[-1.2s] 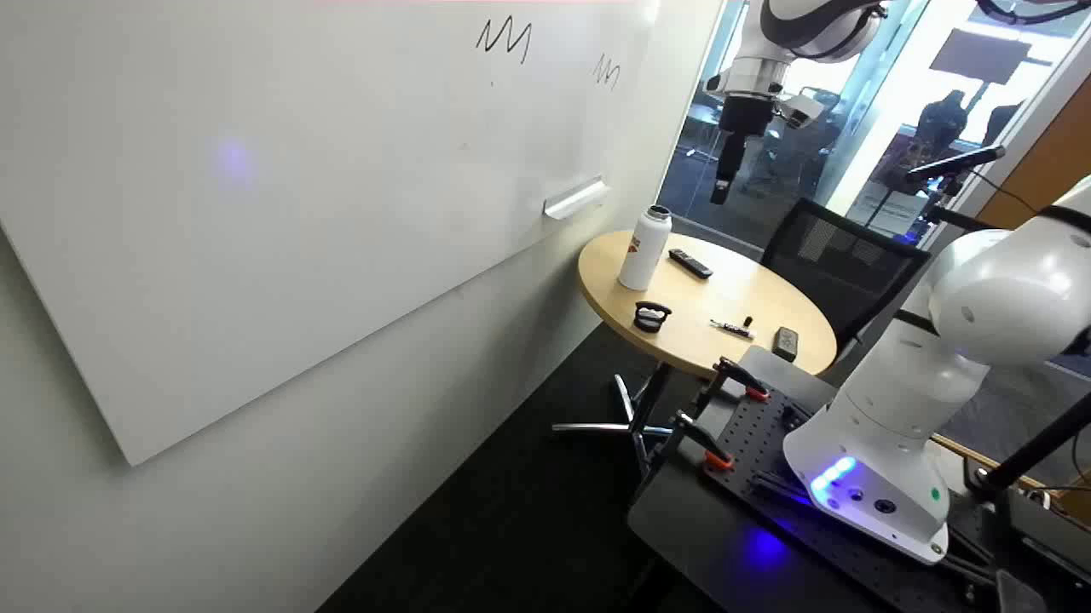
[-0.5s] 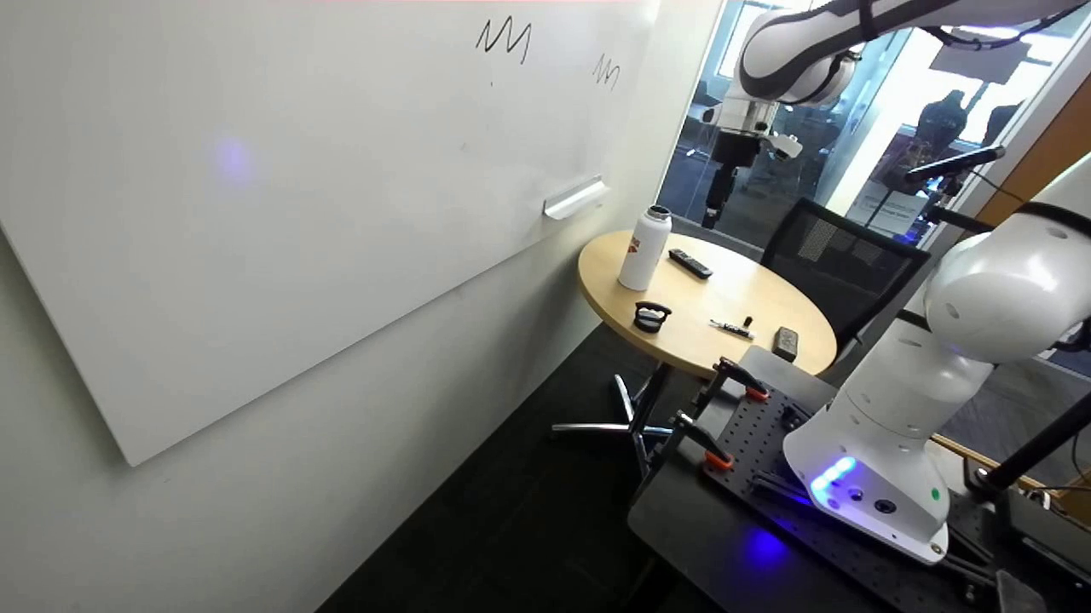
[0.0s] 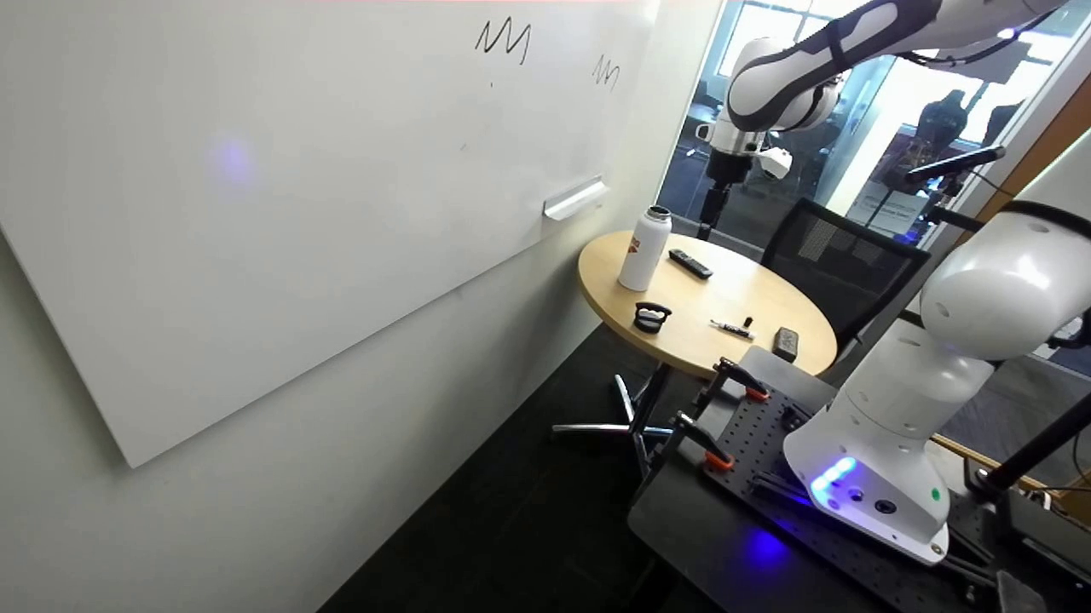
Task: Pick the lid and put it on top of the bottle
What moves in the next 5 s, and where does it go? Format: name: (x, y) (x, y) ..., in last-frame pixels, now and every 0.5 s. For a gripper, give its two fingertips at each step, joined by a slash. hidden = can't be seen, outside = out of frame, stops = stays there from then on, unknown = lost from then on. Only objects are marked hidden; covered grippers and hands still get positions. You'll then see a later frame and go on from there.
black bottle lid with handle: (651, 317) (651, 317) (651, 317) (651, 317) (651, 317) (651, 316) (650, 315) (652, 307) (664, 273) (689, 232) (708, 206)
gripper: (709, 226)/(702, 238) (702, 230)/(696, 244) (676, 260)/(673, 280) (669, 287)/(667, 308) (659, 289)/(658, 308) (655, 291)/(656, 309) (653, 301)/(653, 310) (656, 301)/(655, 305) (667, 266)/(665, 270) (701, 211)/(699, 214) (714, 199)/(711, 201)

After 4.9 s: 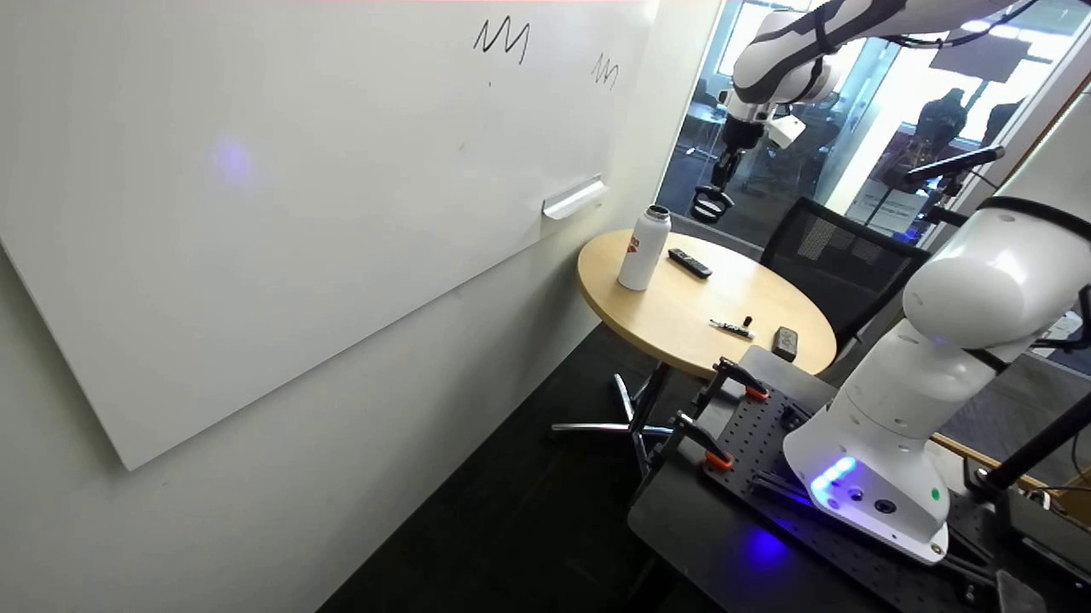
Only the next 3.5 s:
black bottle lid with handle: (709, 204) (705, 209) (690, 196) (678, 197) (665, 197) stops
gripper: (716, 196)/(713, 199) (711, 202)/(709, 205) (697, 188)/(693, 190) (676, 188)/(672, 189) (671, 188)/(667, 189) (668, 190)/(664, 191) (668, 189)/(660, 190) (672, 184)/(655, 185)

